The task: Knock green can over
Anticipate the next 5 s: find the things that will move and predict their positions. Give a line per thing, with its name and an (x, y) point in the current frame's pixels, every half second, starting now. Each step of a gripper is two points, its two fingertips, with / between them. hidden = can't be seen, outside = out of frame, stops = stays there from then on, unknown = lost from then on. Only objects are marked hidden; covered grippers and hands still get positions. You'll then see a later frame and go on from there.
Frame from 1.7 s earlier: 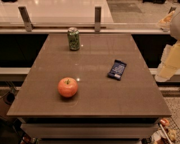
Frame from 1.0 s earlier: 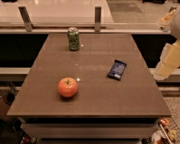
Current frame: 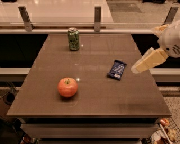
robot gripper: (133, 70)/(152, 29) (122, 58)/(147, 24) (114, 49)/(143, 20) (109, 45)/(138, 18) (102, 45)/(131, 19) (97, 44)/(124, 21) (94, 44)/(120, 23) (88, 45)/(113, 25) (82, 46)/(105, 27) (78, 45)/(100, 27) (74, 44)/(96, 28)

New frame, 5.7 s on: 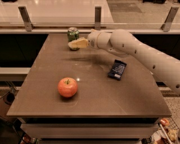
green soda can: (74, 39) (74, 39) (74, 39) (74, 39) (73, 39) (72, 39) (72, 39) (73, 35) (73, 33) (79, 34) (82, 38)
robot gripper: (69, 45)/(91, 30) (67, 44)/(90, 30) (65, 43)/(87, 29) (67, 39)/(78, 32) (67, 38)/(74, 33) (67, 38)/(72, 33) (66, 37)/(72, 33) (66, 34)/(72, 29) (66, 33)/(71, 28) (71, 34)/(76, 29) (74, 37)/(79, 32)

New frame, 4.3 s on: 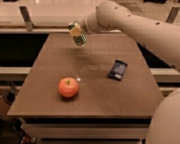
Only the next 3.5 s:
green soda can: (77, 33) (81, 37) (80, 40) (76, 43) (72, 44) (69, 46) stops
robot gripper: (70, 33)/(75, 28) (73, 36)/(78, 31) (72, 40)/(77, 34) (68, 43)/(73, 37) (64, 46)/(70, 39) (61, 47)/(67, 41) stops

